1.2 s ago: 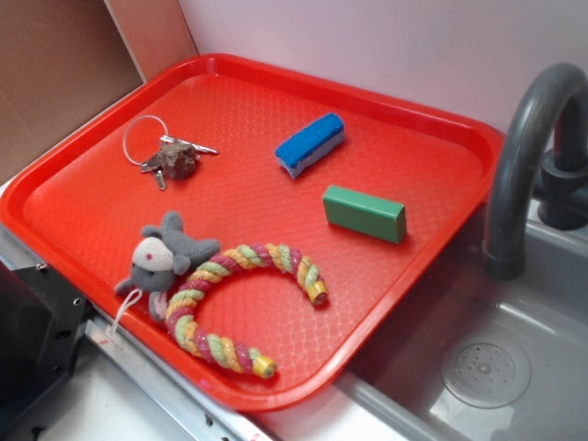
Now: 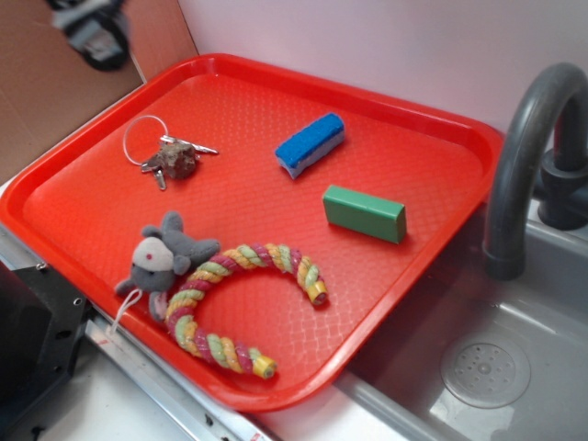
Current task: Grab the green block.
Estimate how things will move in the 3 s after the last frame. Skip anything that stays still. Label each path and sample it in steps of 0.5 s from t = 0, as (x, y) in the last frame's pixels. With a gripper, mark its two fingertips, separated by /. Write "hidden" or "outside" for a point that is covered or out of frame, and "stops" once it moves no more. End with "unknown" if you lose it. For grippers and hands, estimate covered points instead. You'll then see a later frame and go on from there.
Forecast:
green block: (364, 214) (364, 214) (364, 214) (364, 214) (364, 216) (361, 219) (350, 221)
robot's right gripper: (136, 9)/(140, 53) (276, 66)/(262, 117) (339, 112)/(320, 166) (359, 152)/(337, 207) (384, 208)/(361, 263) (389, 229)/(376, 264) (329, 166)/(329, 197)

